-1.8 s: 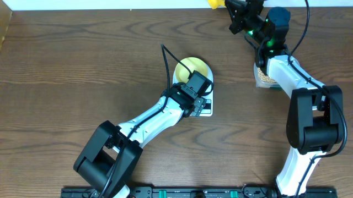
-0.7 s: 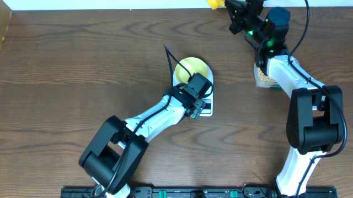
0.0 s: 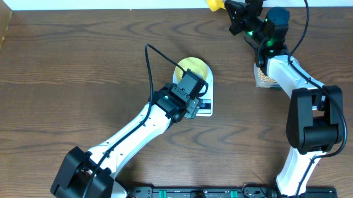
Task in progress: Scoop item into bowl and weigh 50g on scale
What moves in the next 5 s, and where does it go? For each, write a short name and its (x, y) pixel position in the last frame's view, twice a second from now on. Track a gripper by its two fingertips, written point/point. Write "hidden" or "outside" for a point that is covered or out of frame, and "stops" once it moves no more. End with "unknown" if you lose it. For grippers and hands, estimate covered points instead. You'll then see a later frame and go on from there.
yellow scoop: (216, 3) (216, 5) (216, 5) (216, 5) (216, 5) (216, 5) (216, 5) (215, 6) (215, 9) (227, 17) (242, 26)
robot's left gripper: (173, 93)/(193, 103) (173, 93)/(193, 104) (171, 94)/(192, 106) (165, 90)/(186, 107) (154, 87)/(174, 104) (159, 84)/(177, 101) (153, 80)/(170, 96) stops
robot's right gripper: (226, 4)/(226, 4) (226, 5)/(226, 5) (226, 5)/(226, 5) (226, 5)/(226, 5) (226, 5)/(226, 5) (226, 5)/(226, 5) (226, 5)/(226, 5) (226, 6)/(226, 6) (225, 11)/(225, 11) (244, 12)/(244, 12) (251, 10)/(251, 10)

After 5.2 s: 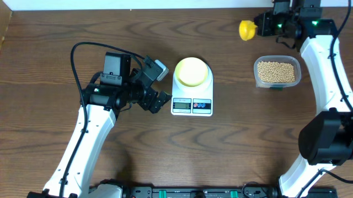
yellow scoop: (248, 30) (267, 40) (279, 49) (287, 56) (288, 64) (286, 70) (283, 72) (274, 68) (272, 69) (273, 70) (278, 69)
robot's right gripper: (256, 21)/(256, 21) (275, 28)/(275, 28) (283, 37)/(283, 37) (290, 44)/(290, 44) (291, 48)/(291, 48) (288, 59)/(288, 59) (282, 61)/(282, 61) (275, 56)/(275, 56) (271, 61)/(271, 61) (277, 61)/(277, 61) (289, 61)/(289, 61)

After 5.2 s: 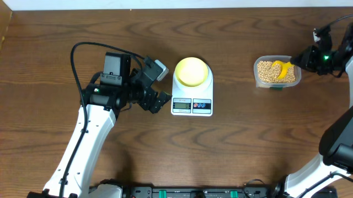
yellow scoop: (281, 69) (282, 64) (276, 57) (252, 42) (222, 42) (203, 49) (203, 50) (203, 51) (196, 54) (197, 51) (197, 48)
robot's right gripper: (293, 59)/(293, 59) (298, 56)/(298, 56) (294, 50)/(294, 50) (267, 34)/(267, 34) (237, 33)/(237, 33) (218, 39)/(218, 39) (216, 42)/(216, 42) (217, 42)/(217, 42) (209, 46)/(209, 46) stops

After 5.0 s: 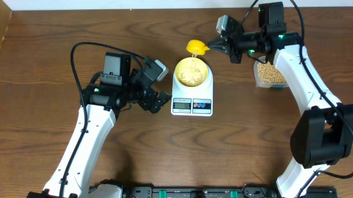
yellow scoop: (197, 48) (197, 45) (219, 38) (241, 32) (259, 35) (272, 53) (284, 72) (271, 72) (269, 71) (275, 71) (277, 70)
robot's right gripper: (209, 46)/(209, 46) (208, 43)/(208, 43) (223, 19)/(223, 19) (245, 21)/(245, 21) (273, 24)/(273, 24) (286, 50)/(286, 50) (286, 68)/(286, 68) (272, 67)/(272, 67) (272, 67)/(272, 67) (287, 68)/(287, 68) (288, 66)/(288, 66)

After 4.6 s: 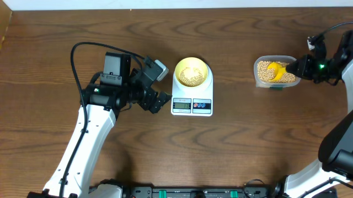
yellow scoop: (276, 71) (277, 69) (254, 61) (230, 53) (210, 48) (202, 50) (198, 51) (199, 49) (204, 41) (220, 34) (248, 35)
robot's right gripper: (288, 68)/(288, 68) (291, 66)/(291, 66) (291, 53)/(291, 53) (253, 40)/(253, 40) (224, 45)/(224, 45) (213, 49)/(213, 49) (208, 52)/(208, 52) (208, 52)/(208, 52) (208, 45)/(208, 45) (227, 36)/(227, 36) (253, 37)/(253, 37)

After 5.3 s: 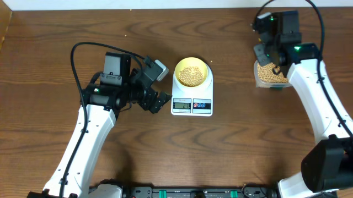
yellow scoop: (264, 40) hidden hidden hidden hidden (270, 73) (274, 72) (277, 69) (279, 64) (275, 54) (270, 47)
robot's right gripper: (267, 47)/(267, 47) (282, 62)/(282, 62) (282, 70)/(282, 70) (272, 74)/(272, 74) (269, 79)/(269, 79) (273, 76)/(273, 76) (280, 75)/(280, 75) (286, 72)/(286, 72) (291, 67)/(291, 67) (288, 56)/(288, 56) (270, 48)/(270, 48)

